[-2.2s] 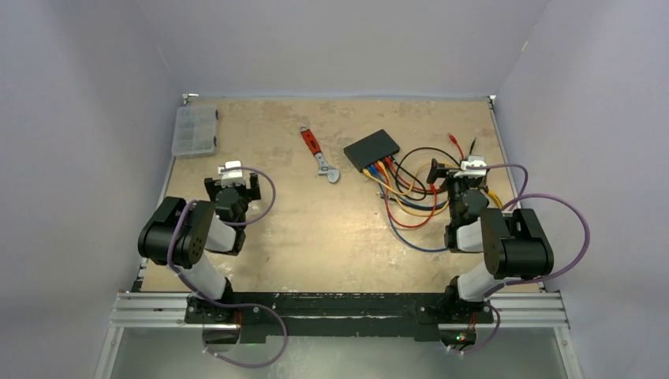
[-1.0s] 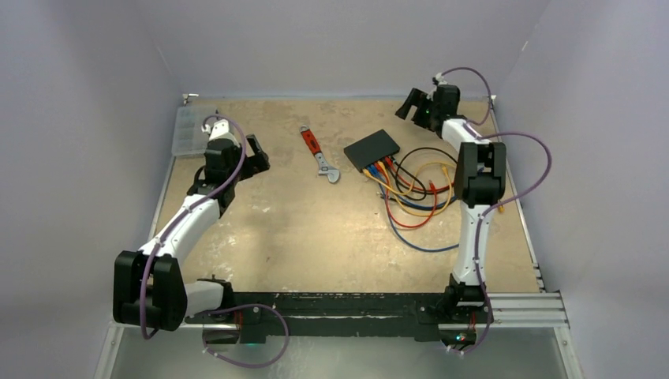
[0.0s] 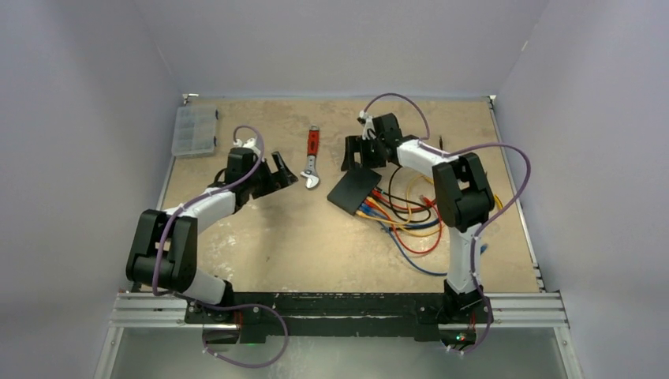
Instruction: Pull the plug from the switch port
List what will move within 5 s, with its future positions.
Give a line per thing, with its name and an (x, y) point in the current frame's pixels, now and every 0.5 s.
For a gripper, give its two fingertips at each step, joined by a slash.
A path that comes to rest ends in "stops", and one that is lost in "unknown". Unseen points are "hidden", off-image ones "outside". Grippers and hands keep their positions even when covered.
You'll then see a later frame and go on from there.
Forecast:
black network switch: (354, 191) (353, 194) (348, 195) (324, 212) (318, 217) (314, 219) stops
long black network cable: (410, 191) (410, 193) (406, 194) (384, 204) (378, 206) (375, 208) stops
short black network cable: (422, 189) (421, 191) (420, 191) (398, 198) (392, 200) (387, 199) (382, 199) stops
red network cable: (419, 188) (418, 189) (416, 190) (395, 195) (389, 197) (384, 197) (378, 197) stops
red network cable: (413, 227) (413, 229) (410, 230) (393, 236) (389, 238) (385, 239) stops
yellow network cable: (402, 203) (402, 205) (399, 206) (375, 219) (369, 222) (365, 223) stops
yellow network cable: (415, 215) (415, 217) (413, 218) (395, 223) (390, 224) (386, 226) stops
blue network cable: (424, 253) (424, 255) (422, 255) (410, 260) (407, 261) (403, 261) stops
blue network cable: (422, 209) (422, 211) (421, 211) (401, 216) (395, 217) (391, 218) stops
robot's left gripper: (274, 187)/(297, 178) (313, 190)/(334, 188) (325, 199)/(340, 198) (295, 195)/(318, 195) (298, 204)/(318, 204) (294, 204)/(313, 202) (295, 206)/(313, 203) (294, 207)/(312, 203) (290, 213)/(307, 209) stops
robot's right gripper: (343, 168)/(364, 166) (363, 175)/(384, 175) (360, 187)/(374, 187) (332, 211)/(342, 207) (330, 208)/(340, 205) (320, 214)/(330, 210) (333, 202)/(349, 199) (337, 197)/(355, 193) (337, 210)/(349, 208) (340, 200)/(358, 196) (328, 201)/(343, 195)

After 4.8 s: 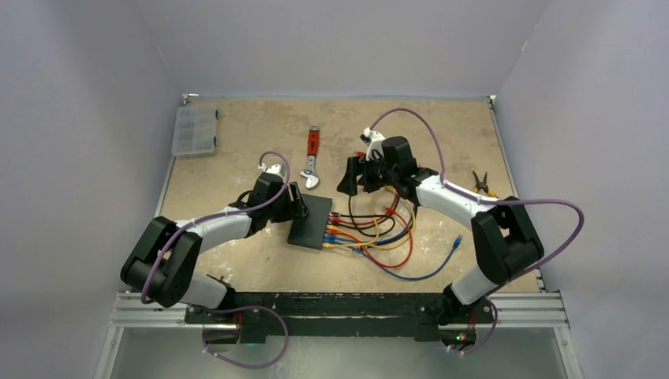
robot's right gripper: (338, 188)/(357, 182) (327, 210)/(342, 207) (335, 207)/(347, 207) (334, 215)/(340, 216) (332, 215)/(336, 217) (333, 215)/(336, 217) (332, 214)/(334, 217) stops

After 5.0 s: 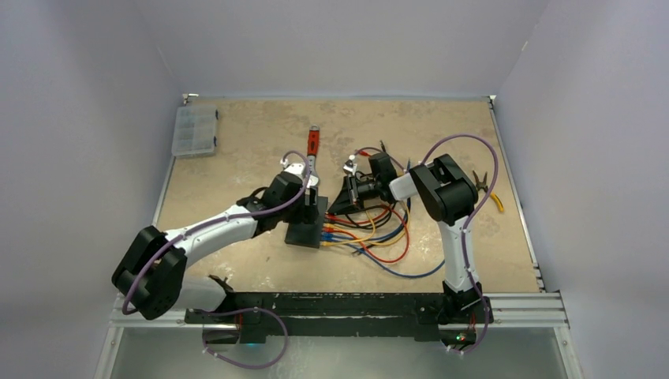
robot's left gripper: (294, 212)/(318, 215) (303, 218)/(327, 225) (300, 214)/(322, 220) (303, 214)/(322, 219) (305, 214)/(322, 218) (306, 214)/(324, 218) (311, 208)/(337, 213) (314, 193)/(333, 190) (289, 191)/(303, 182) (280, 178)/(299, 174) (271, 179)/(293, 178)
robot's right gripper: (328, 213)/(330, 214) (327, 212)/(328, 213) (327, 212)/(328, 213) (329, 211)/(330, 211) (332, 211)/(334, 211) (344, 208)/(347, 208) (343, 197)/(350, 195) (352, 182)/(369, 179) (369, 197)/(382, 195) (372, 199)/(384, 197) (375, 204)/(382, 202)

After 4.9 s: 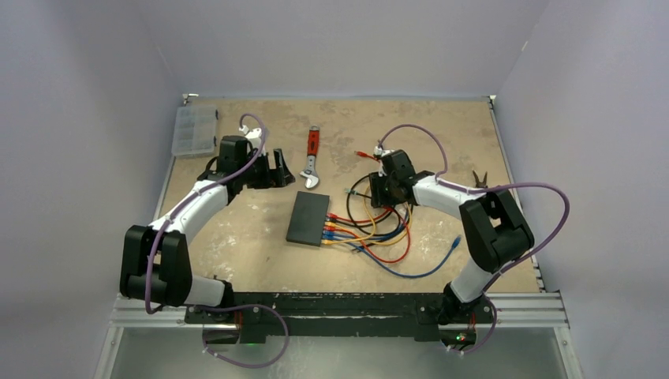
long black network cable: (371, 203) (368, 198) (370, 184) (387, 168) (403, 150) (418, 142) (446, 136) (419, 143) (403, 166) (387, 189) (385, 192)
yellow network cable: (360, 220) (360, 216) (356, 210) (349, 206) (349, 204) (355, 204) (366, 207) (358, 204) (359, 210) (361, 217) (362, 218)
robot's right gripper: (372, 203)/(384, 201) (378, 199)/(378, 199) (379, 162)/(379, 162) (397, 116)/(398, 116) (423, 79)/(424, 80) (458, 51)/(458, 51) (502, 20)/(503, 20) outside (408, 122)/(408, 122) (412, 148)/(433, 154) (405, 190)/(424, 196)

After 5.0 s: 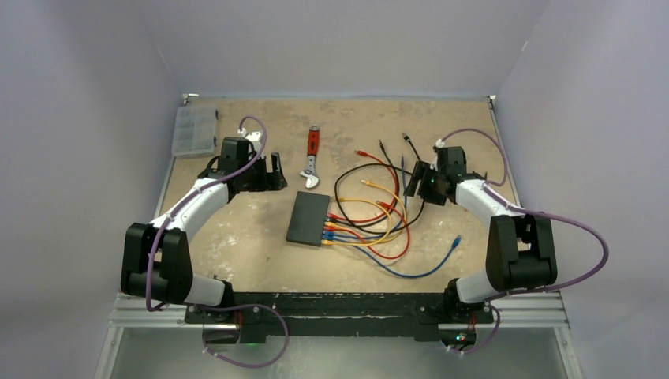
long black network cable: (385, 192) (383, 192) (382, 192) (379, 191) (394, 165) (438, 132) (437, 121) (409, 118) (391, 114) (403, 109) (413, 109)
yellow network cable: (362, 218) (362, 218) (362, 218) (362, 218) (364, 214) (369, 209) (373, 203) (358, 214) stops
robot's right gripper: (405, 193)/(424, 199) (404, 202)/(420, 209) (410, 208)/(420, 212) (411, 214)/(412, 214) (428, 164)/(428, 164) (468, 95)/(468, 95) (493, 51)/(493, 51) (458, 33)/(459, 33) (424, 64)/(424, 64) (438, 84)/(438, 84) (461, 88)/(461, 88)

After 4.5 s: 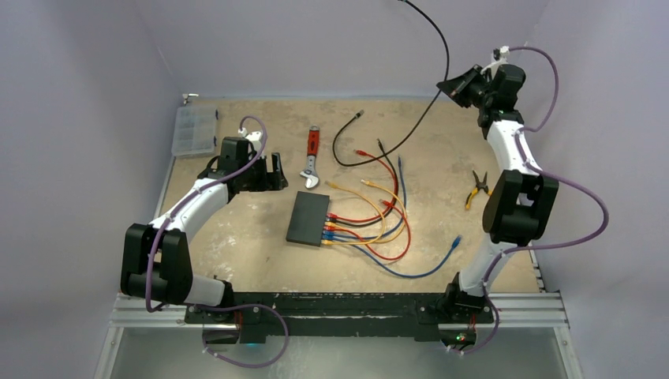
long black network cable: (403, 109) (413, 109) (423, 108) (433, 108) (426, 120) (417, 131) (413, 132) (414, 131) (425, 130) (440, 128) (442, 129)
robot's right gripper: (440, 85)/(440, 85) (462, 88)/(462, 88) (469, 93)/(469, 93) (470, 106)/(470, 106) (469, 108)/(482, 123) (393, 118)/(412, 123) (358, 133)/(373, 133) (363, 138)/(372, 138) (370, 132)/(370, 132) (402, 113)/(402, 113) (403, 120)/(412, 121)

